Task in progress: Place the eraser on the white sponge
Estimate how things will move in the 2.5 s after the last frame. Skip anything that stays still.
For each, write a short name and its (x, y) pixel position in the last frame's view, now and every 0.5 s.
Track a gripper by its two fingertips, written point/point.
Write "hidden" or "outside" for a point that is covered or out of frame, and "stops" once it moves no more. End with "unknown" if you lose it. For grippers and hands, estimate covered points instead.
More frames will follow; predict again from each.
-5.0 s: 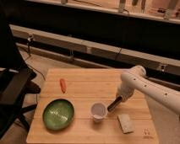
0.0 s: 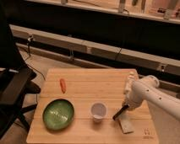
robot's right gripper: (127, 109)/(126, 108) (128, 109)/(127, 108) (128, 109)/(127, 109) (128, 110)/(127, 109) (128, 110)/(126, 109) (134, 115)/(122, 105)

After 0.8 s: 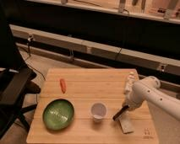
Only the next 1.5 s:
robot's right gripper: (128, 109)/(126, 108) (128, 109)/(127, 109) (128, 110)/(127, 109) (131, 113)/(123, 107)

